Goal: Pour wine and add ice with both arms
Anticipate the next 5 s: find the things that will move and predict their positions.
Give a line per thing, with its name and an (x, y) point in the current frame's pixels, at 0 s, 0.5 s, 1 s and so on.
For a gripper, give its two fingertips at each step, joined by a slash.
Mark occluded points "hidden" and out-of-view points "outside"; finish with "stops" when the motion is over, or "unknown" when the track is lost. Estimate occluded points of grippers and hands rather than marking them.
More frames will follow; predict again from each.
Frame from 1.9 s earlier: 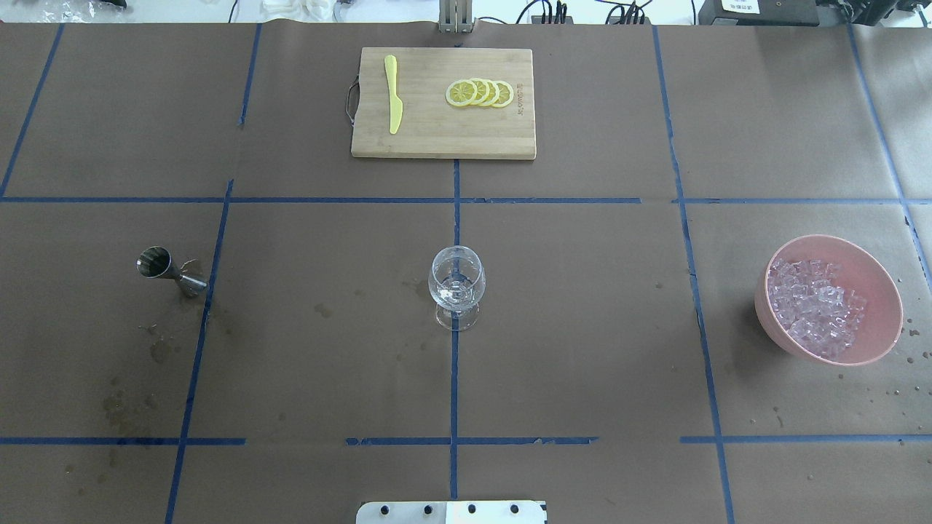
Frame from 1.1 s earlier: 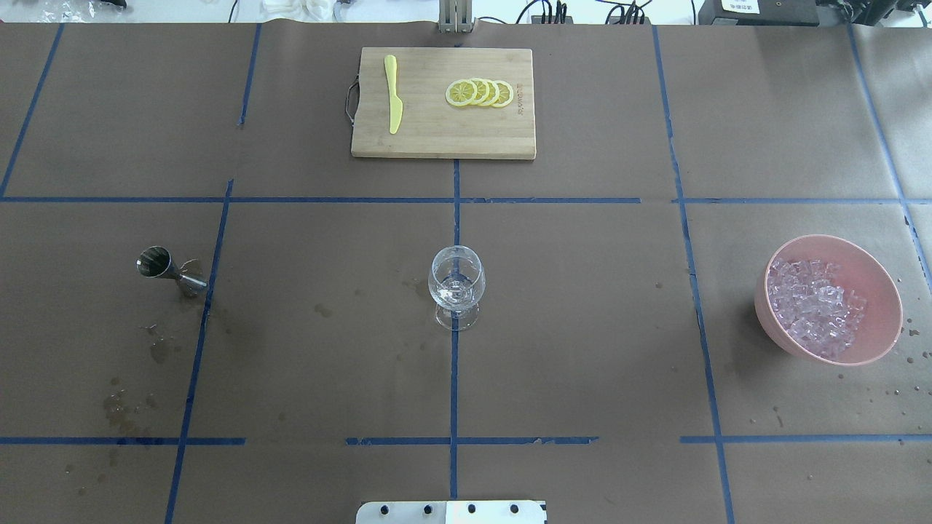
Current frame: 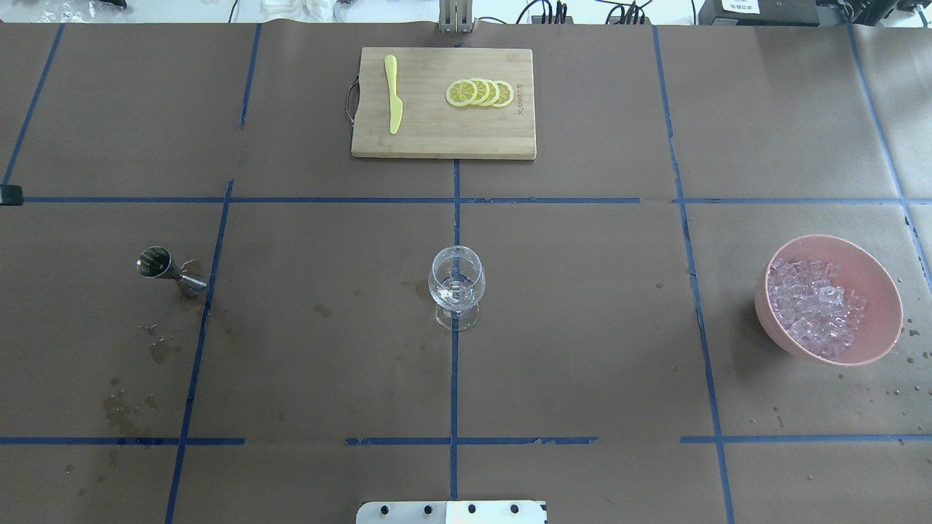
robot's left gripper: outside/(15, 194) (34, 260)/(94, 252) (88, 318)/(148, 305) (115, 311)/(175, 302) (131, 293)/(189, 286) (151, 291)/(206, 285) (154, 289)/(204, 284) (159, 283)/(207, 278) (158, 274)/(205, 268) (158, 269)/(199, 264) (173, 263)/(191, 261)
robot's right gripper: outside outside outside outside outside outside outside outside outside (931, 191)/outside (929, 190)/outside

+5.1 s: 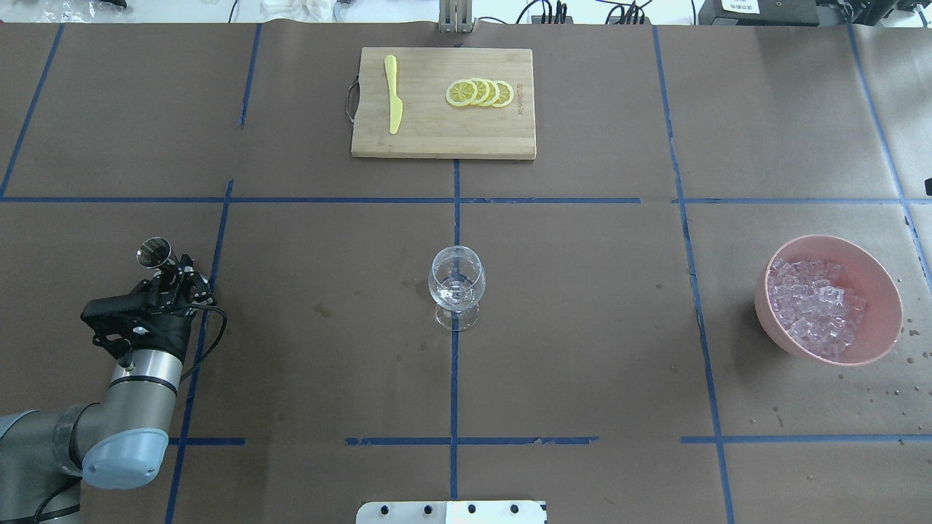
steel jigger: (172, 265) (175, 227) (203, 182) (251, 164) (297, 170) (332, 193) (368, 215) (389, 234) (402, 245) stops
robot's left gripper: (175, 259)/(188, 257) (173, 219)/(186, 217) (208, 173)/(223, 172) (252, 156)/(268, 157) (293, 154)/(310, 158) (333, 169)/(348, 174) (370, 206)/(384, 213) (382, 226)/(396, 234) (395, 236)/(408, 245) (398, 231)/(408, 241) (400, 227)/(407, 239)
robot's right gripper: (929, 189)/outside (926, 191)/outside (884, 197)/outside (853, 204)/(909, 214) (834, 223)/(892, 232) (840, 255)/(898, 263) stops

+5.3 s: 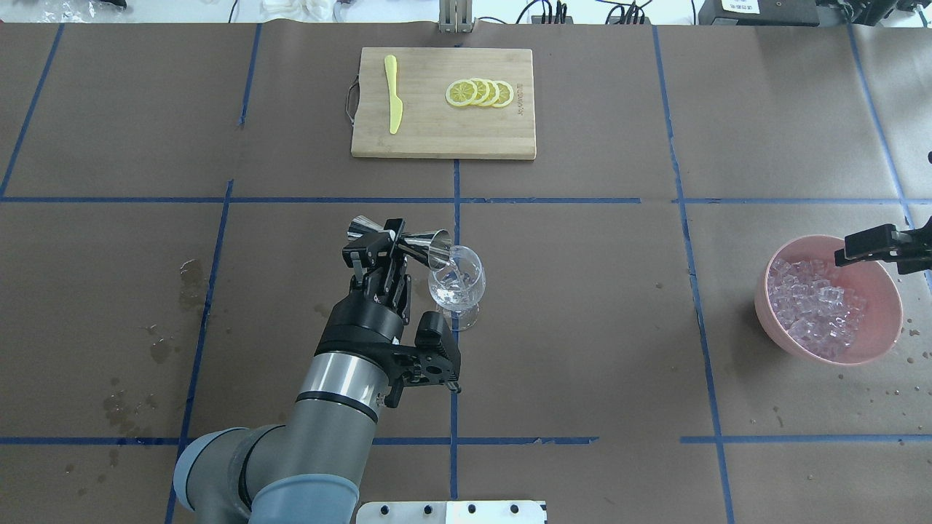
steel jigger: (399, 242) (395, 236) (392, 230) (389, 225) (381, 220) (345, 211) (280, 213) (211, 231) (156, 246) stops
robot's left gripper: (398, 220)/(403, 231) (389, 207)/(392, 218) (383, 203)/(385, 214) (388, 202)/(390, 213) (382, 196)/(387, 207) (344, 184)/(351, 194) (266, 194)/(276, 203) (165, 214)/(179, 222) (160, 232)/(175, 238) (159, 237)/(175, 242) (162, 240)/(177, 244)
robot's right gripper: (838, 260)/(897, 267) (837, 259)/(896, 266) (836, 259)/(894, 266) (836, 259)/(894, 266) (835, 259)/(893, 265) (835, 257)/(893, 264) (834, 257)/(893, 264) (830, 260)/(889, 266) (826, 263)/(885, 267) (815, 277)/(874, 278) (807, 296)/(865, 296)

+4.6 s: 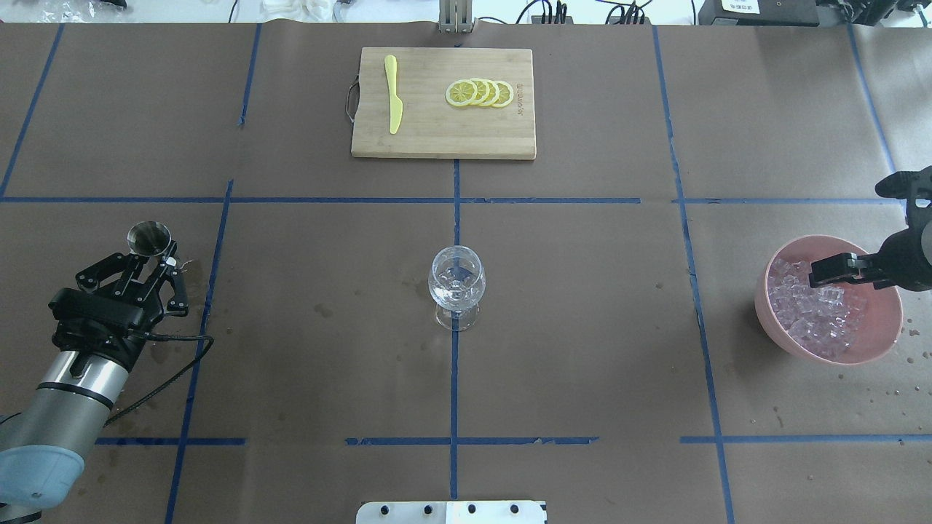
steel jigger: (156, 249) (156, 250) (156, 250) (155, 251) (155, 251) (155, 253) (158, 257) (160, 261) (160, 265) (157, 268) (154, 271)
clear ice cube: (829, 294) (829, 294) (829, 294) (828, 294) (827, 293) (824, 288) (820, 271) (815, 253) (797, 235) (766, 214) (735, 194)
robot's left gripper: (160, 237)/(175, 242) (163, 240)/(177, 244) (163, 241)/(178, 245) (162, 242)/(177, 246) (164, 245)/(178, 247) (166, 246)/(180, 248) (178, 254)/(191, 256) (179, 258)/(191, 258) (165, 258)/(177, 258) stops
robot's right gripper: (813, 281)/(873, 282) (806, 298)/(864, 297) (811, 301)/(855, 301) (815, 302)/(851, 302) (819, 303)/(846, 302) (828, 293)/(845, 293) (830, 270)/(847, 271) (821, 253)/(839, 253) (801, 237)/(818, 237) (761, 212)/(778, 213) (733, 196)/(749, 197)

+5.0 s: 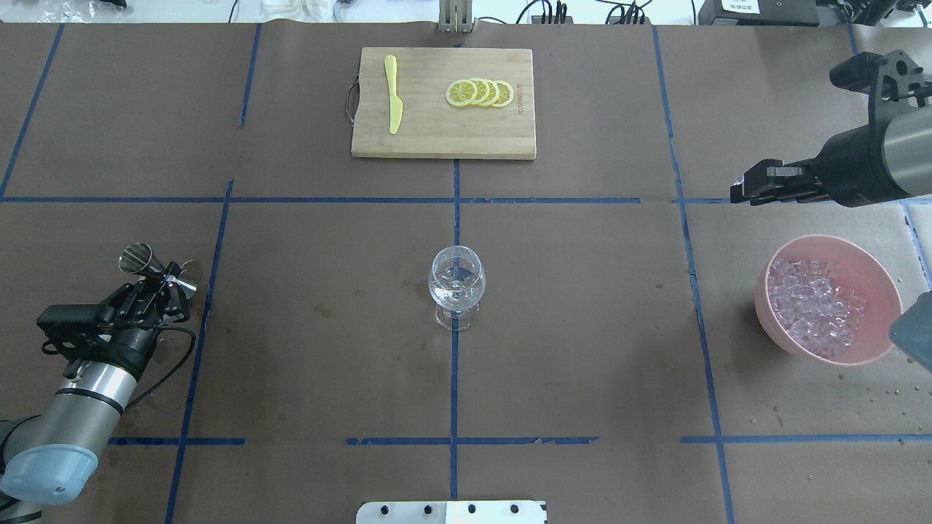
clear ice cube: (734, 194) (700, 190) (667, 186) (641, 186) (600, 175) (543, 200) (478, 234) (435, 256) (439, 264) (456, 285) (457, 285)
robot's left gripper: (166, 264)/(178, 264) (172, 265)/(184, 265) (166, 266)/(191, 266) (156, 276)/(205, 277) (151, 296)/(205, 301) (139, 326)/(194, 335) (135, 350)/(192, 360) (129, 338)/(186, 348) (113, 322)/(172, 334) (92, 305)/(152, 320) (28, 264)/(91, 288)
robot's right gripper: (732, 195)/(749, 197) (703, 189)/(719, 191) (665, 188)/(681, 191) (638, 188)/(654, 191) (599, 175)/(617, 178) (539, 200)/(558, 203) (478, 243)/(498, 245) (446, 270)/(466, 272) (446, 275)/(467, 276) (433, 272)/(484, 277) (442, 254)/(510, 262)

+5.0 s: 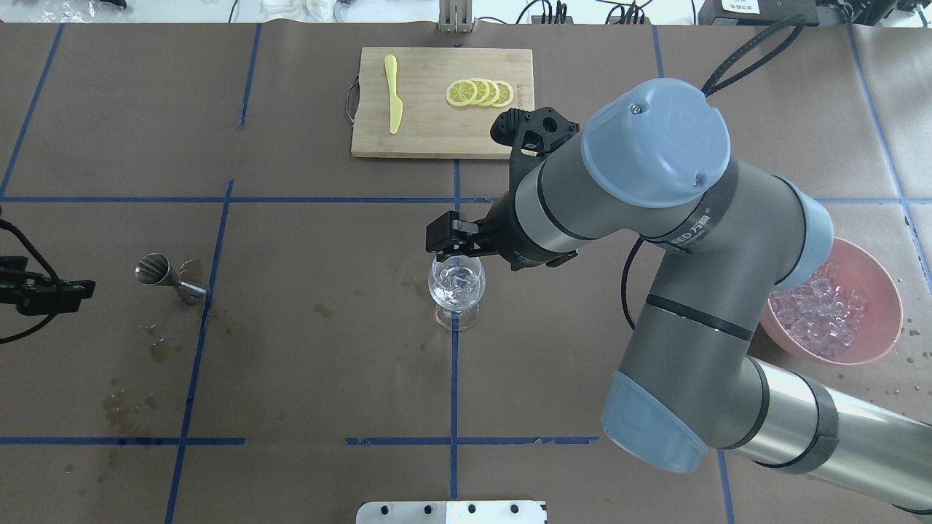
robot's left gripper: (26, 263)/(89, 287) outside/(13, 226) outside outside outside outside outside outside outside stops
robot's right gripper: (443, 254)/(511, 262) (518, 223)/(584, 230) (649, 179)/(713, 170) (795, 161)/(856, 143) (928, 158)/outside outside outside outside outside stops

